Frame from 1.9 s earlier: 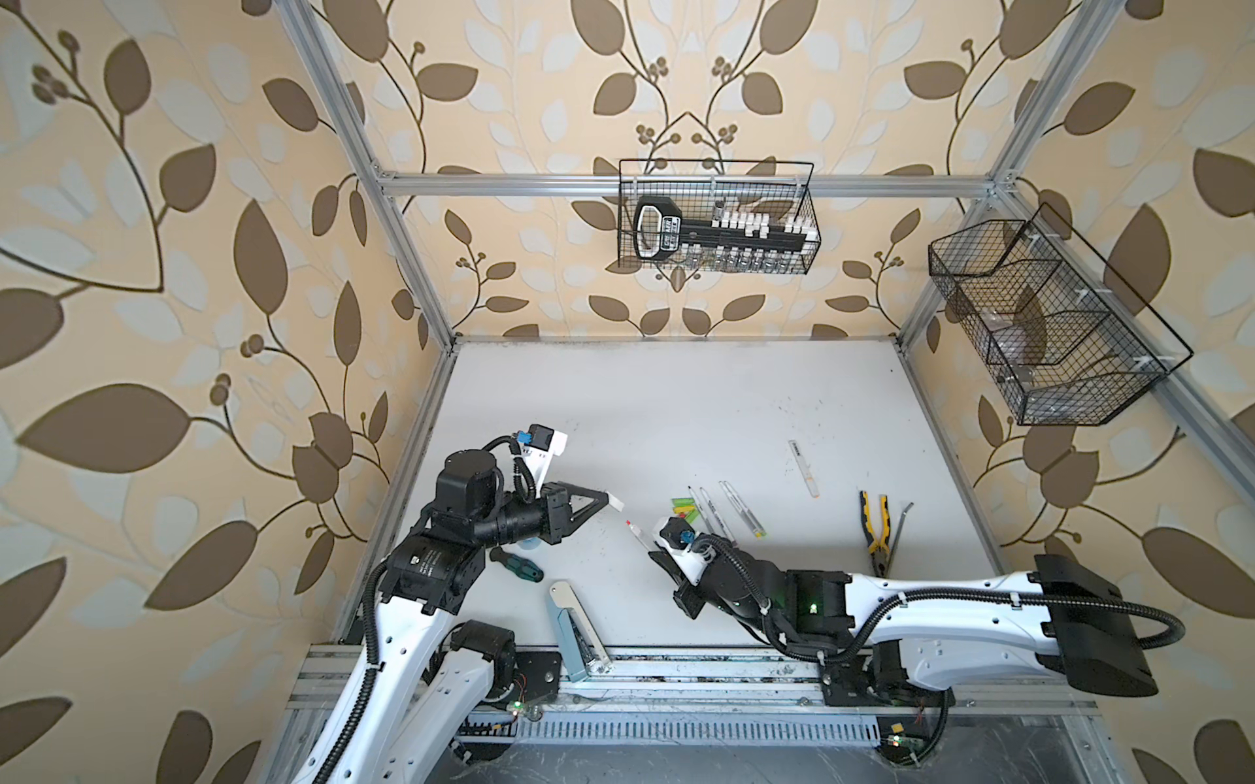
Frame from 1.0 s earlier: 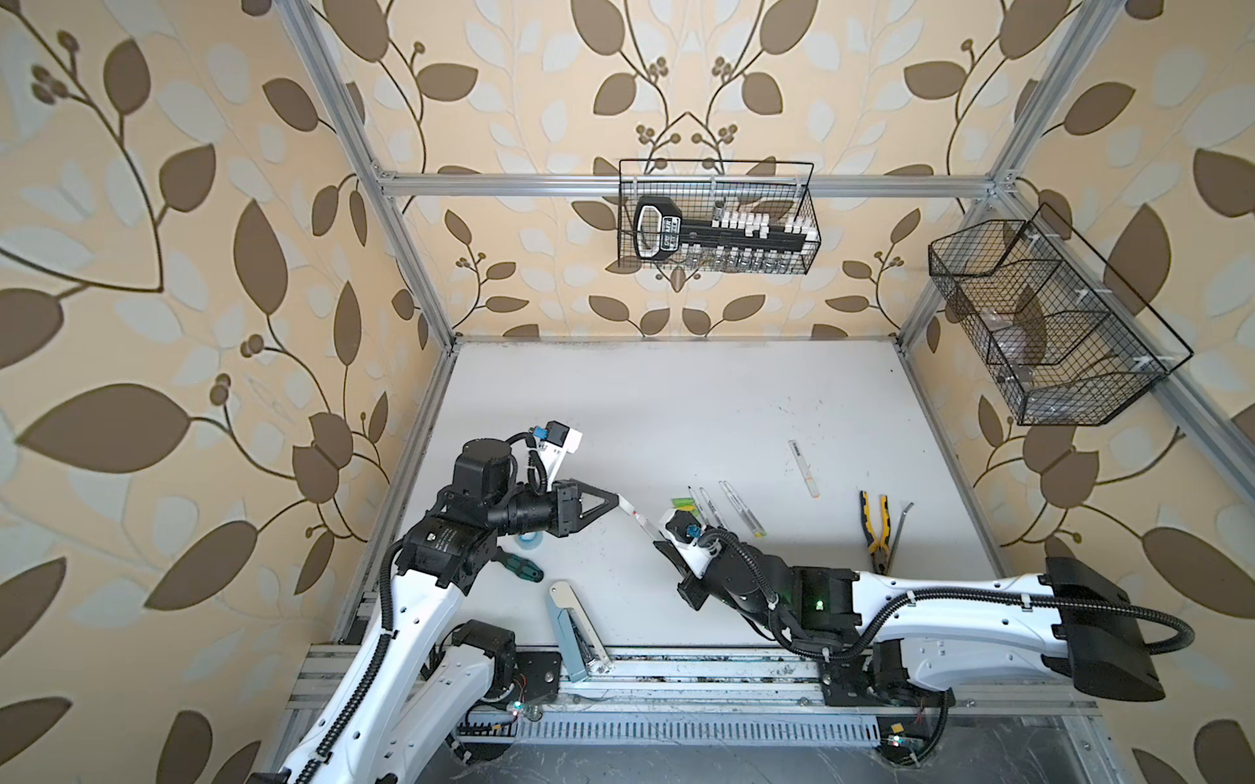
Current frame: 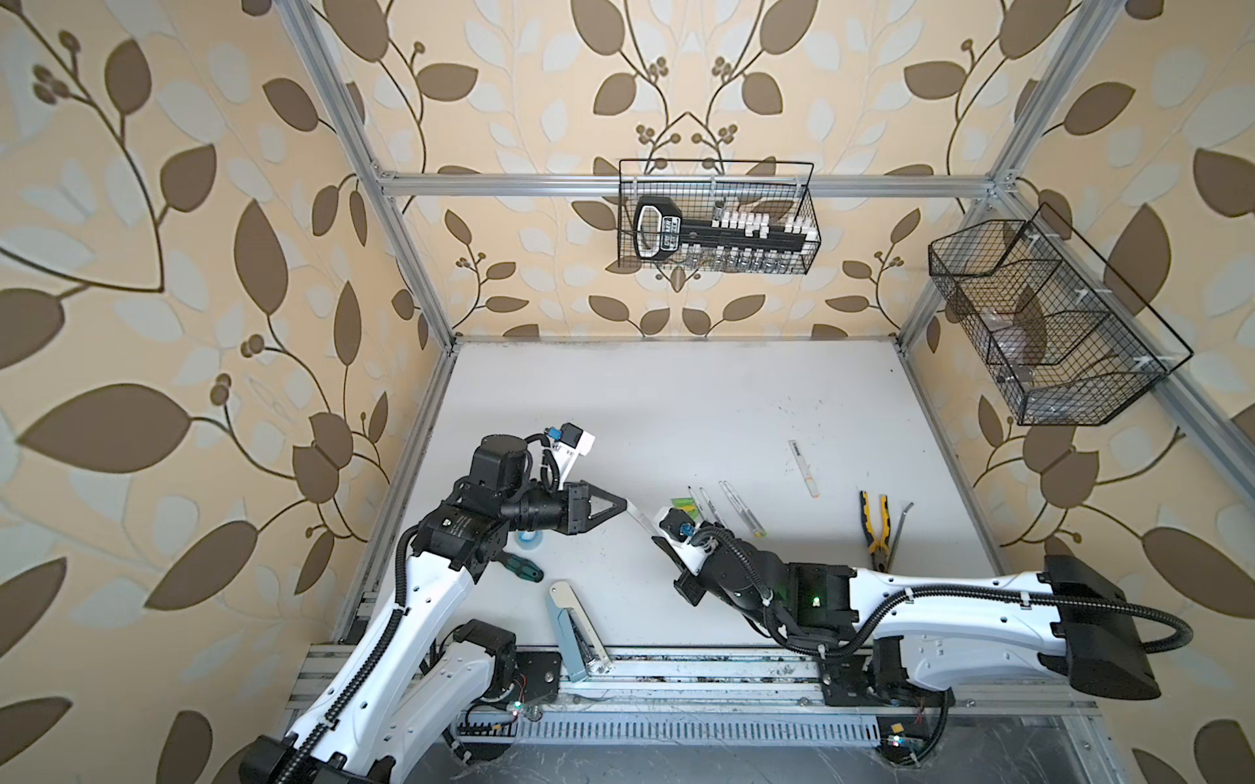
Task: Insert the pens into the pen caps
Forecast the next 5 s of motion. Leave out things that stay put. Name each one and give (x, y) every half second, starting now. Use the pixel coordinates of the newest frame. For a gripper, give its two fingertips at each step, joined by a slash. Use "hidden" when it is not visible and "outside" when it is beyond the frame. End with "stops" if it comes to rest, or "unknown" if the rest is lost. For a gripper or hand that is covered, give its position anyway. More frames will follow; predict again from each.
translucent pale pink pen cap: (633, 510) (635, 511) (635, 505) (642, 519) (643, 553) (641, 583) (631, 575) (627, 572) (627, 572) (627, 572) hidden
pale pink pen: (651, 531) (653, 533) (653, 527) (656, 532) (652, 544) (655, 565) (649, 562) (647, 561) (647, 561) hidden hidden
robot's left gripper: (623, 504)/(625, 505) (625, 505)/(626, 506) (625, 496)/(627, 496) (643, 514)/(644, 515) (640, 533)/(641, 533) (623, 528)/(632, 533) (541, 502)/(593, 504) (514, 500)/(569, 497) (505, 499)/(560, 493) (498, 498)/(553, 488) (509, 494)/(560, 484)
robot's right gripper: (654, 538)/(658, 533) (654, 536)/(657, 531) (652, 521)/(655, 517) (654, 532)/(656, 527) (641, 510)/(643, 506) (648, 502)/(650, 498) (647, 542)/(669, 514) (639, 570)/(648, 530) (655, 569)/(658, 539) (652, 577)/(652, 570) (695, 505)/(699, 502)

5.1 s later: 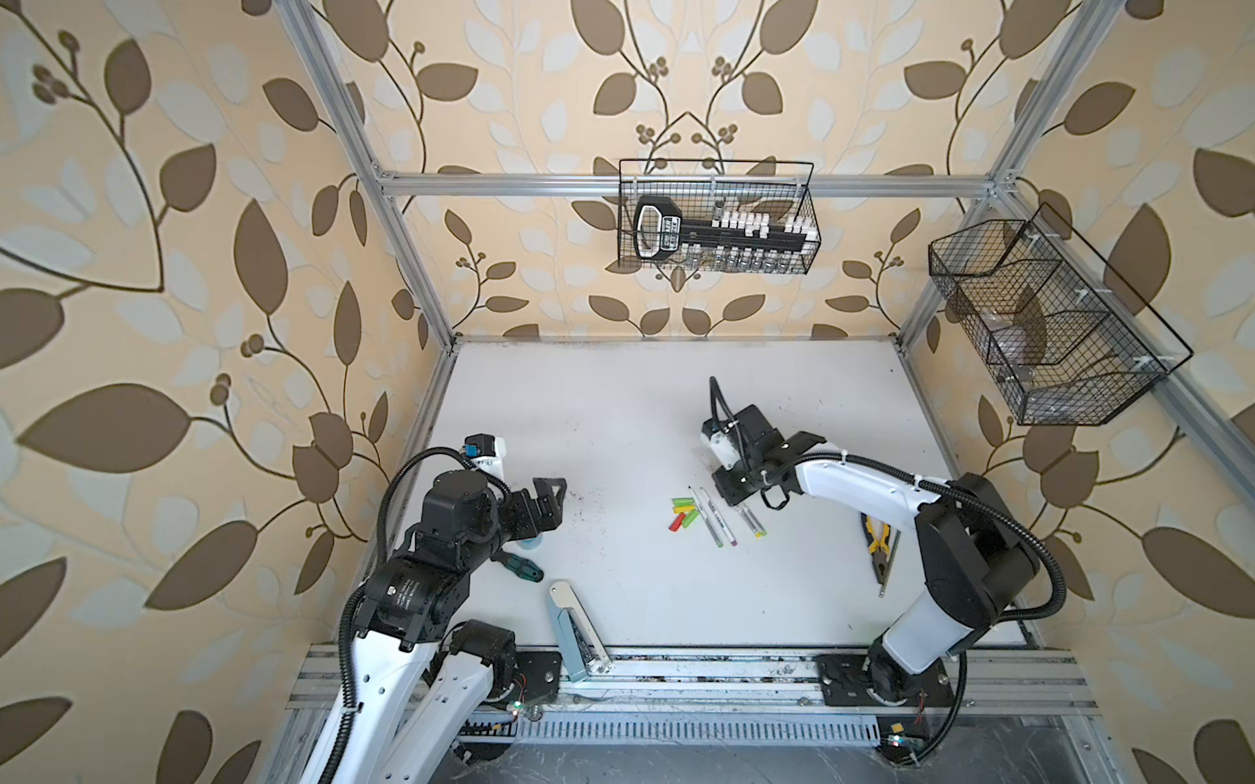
robot's right gripper: (718, 487)/(722, 484) (776, 473)/(782, 472) (782, 464)/(804, 458) (737, 479)/(774, 466) (711, 521)/(756, 505) (706, 532)/(753, 516) (724, 513)/(773, 499) (721, 529)/(767, 507) (702, 542)/(749, 520) (697, 526)/(740, 510) (726, 514)/(752, 507)

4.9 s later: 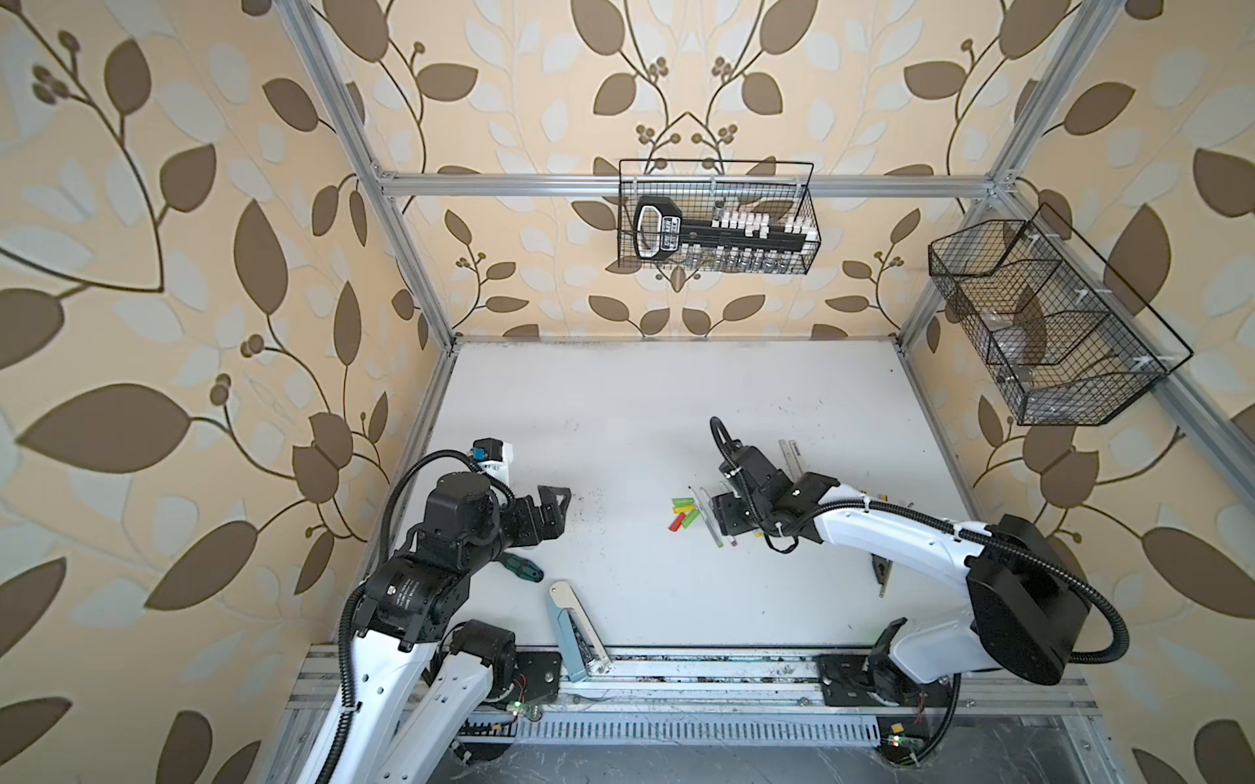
robot's left gripper: (516, 500)/(568, 493) (516, 500)/(567, 492) (534, 491)/(583, 485) stops
robot's right gripper: (716, 513)/(747, 504) (737, 510)/(755, 505) (698, 529)/(716, 519) (691, 527)/(711, 517) (707, 525)/(725, 517) (716, 526)/(734, 518) (689, 525)/(704, 518) (671, 543)/(684, 536) (641, 528)/(655, 521) (640, 514)/(656, 506) (654, 524)/(671, 515)

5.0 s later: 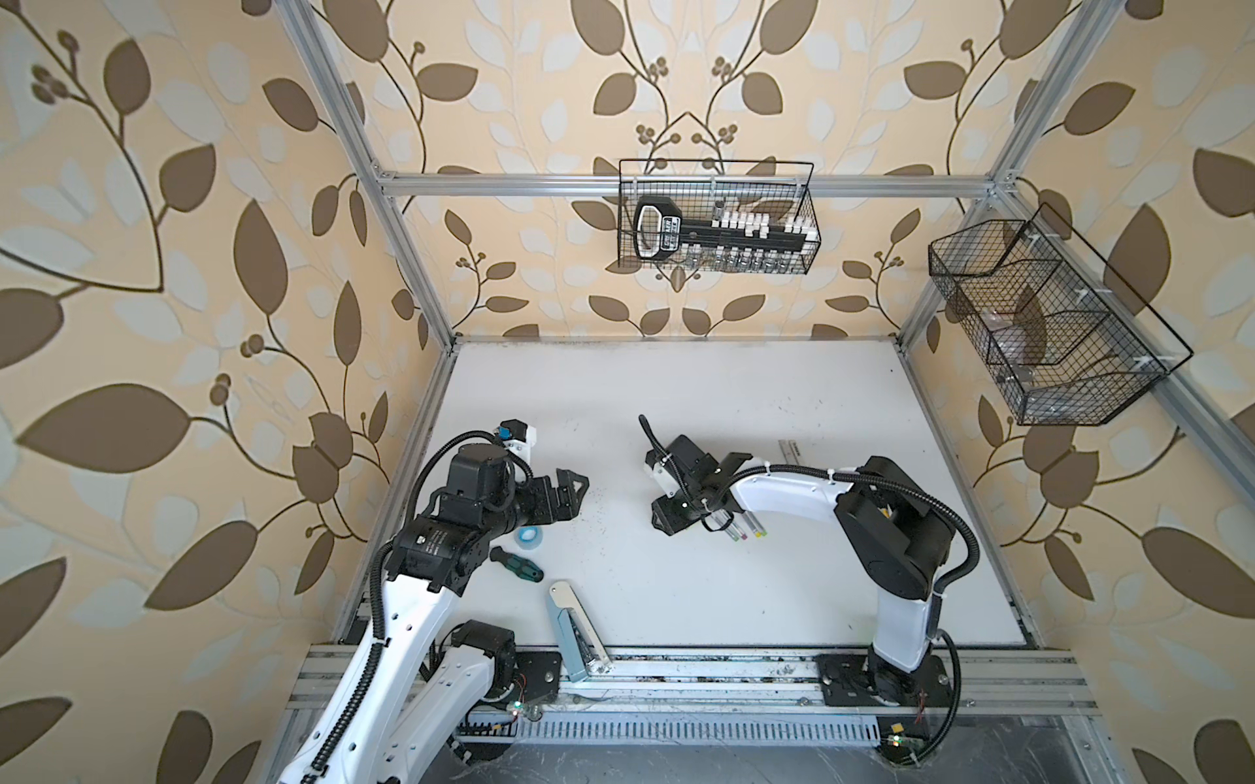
red pen cap: hidden hidden (677, 523) hidden (663, 519) (646, 508) (620, 504) (606, 508) (606, 508) (602, 508) (592, 509)
robot's left gripper: (538, 487)/(585, 482) (537, 487)/(585, 481) (536, 486)/(584, 481) (536, 486)/(583, 481) (535, 486)/(582, 480) (550, 482)/(593, 480) (587, 486)/(611, 489) (599, 487)/(609, 488) (604, 489)/(609, 490) (599, 492)/(603, 492) (587, 491)/(592, 491)
robot's right gripper: (654, 524)/(671, 515) (663, 529)/(685, 513) (681, 535)/(698, 517) (680, 531)/(691, 516) (681, 530)/(684, 525) (651, 520)/(654, 517) (624, 515)/(627, 512) (610, 522)/(612, 518) (607, 521)/(611, 517) (607, 519)/(625, 501) (694, 511)/(727, 502)

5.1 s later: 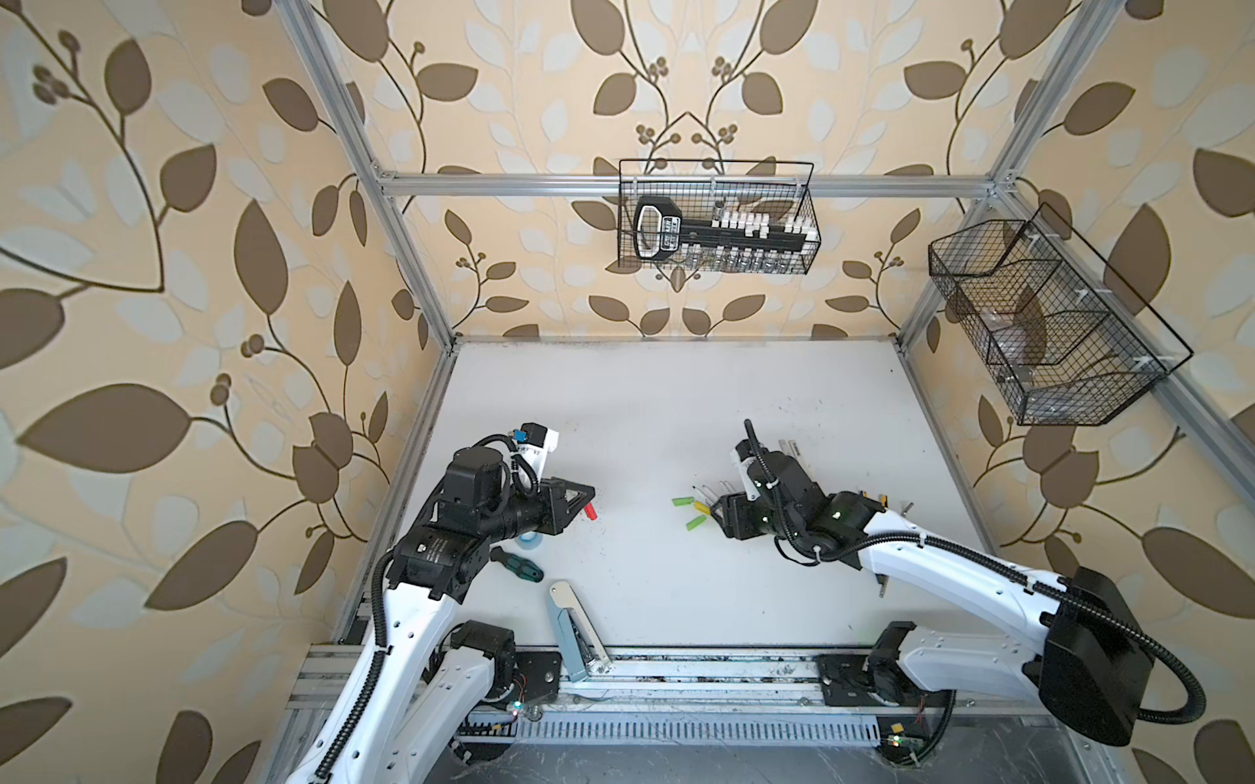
red pen cap: (590, 510) (590, 510) (590, 510) (592, 510) (595, 507) (609, 489) (621, 486) stops
white pen with gray end: (726, 514) (726, 514) (726, 514) (725, 513) (718, 509) (693, 510) (660, 544) (653, 539) (653, 538) (651, 532) (648, 523)
robot's left gripper: (588, 491)/(592, 491) (588, 491)/(593, 492) (589, 491)/(594, 492) (590, 492)/(594, 492) (591, 491)/(596, 491) (608, 469)/(612, 470) (621, 465)/(623, 466) (626, 470)/(628, 471) stops
robot's right gripper: (712, 511)/(740, 505) (739, 523)/(749, 520) (730, 519)/(739, 516) (728, 521)/(738, 517) (724, 516)/(728, 513) (692, 518)/(695, 516) (659, 552)/(661, 549) (654, 548)/(656, 545) (654, 547)/(656, 544) (652, 543)/(653, 539) (649, 524)/(651, 522)

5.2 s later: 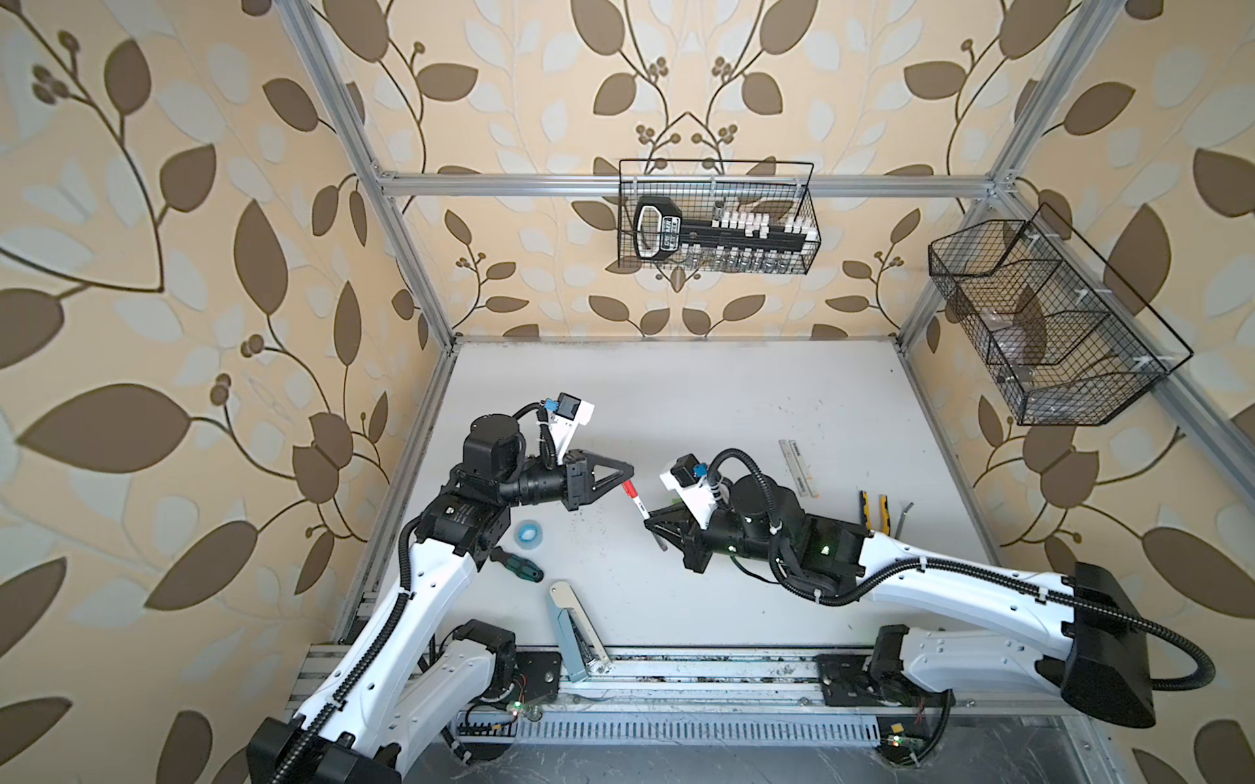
red pen cap: (630, 488) (631, 478) (633, 488) (629, 495) (623, 490) (641, 485) (666, 480) (690, 476) (760, 449) hidden hidden
white pen with gray end: (647, 519) (645, 508) (650, 527) (648, 528) (642, 521) (660, 517) (683, 513) (706, 510) (772, 479) (786, 474) hidden
robot's left gripper: (631, 470)/(633, 472) (632, 460)/(635, 463) (631, 473)/(633, 475) (629, 477)/(631, 478) (620, 469)/(622, 470) (620, 462)/(623, 463) (616, 451)/(619, 452) (594, 461)/(624, 473) stops
robot's right gripper: (646, 521)/(648, 518) (644, 508)/(645, 506) (627, 498)/(635, 486) (624, 504)/(639, 484) (632, 517)/(639, 508) (630, 510)/(632, 507) (625, 501)/(627, 499) (699, 511)/(702, 510) (779, 474)/(782, 474) (782, 476)/(794, 473) (773, 471)/(790, 466)

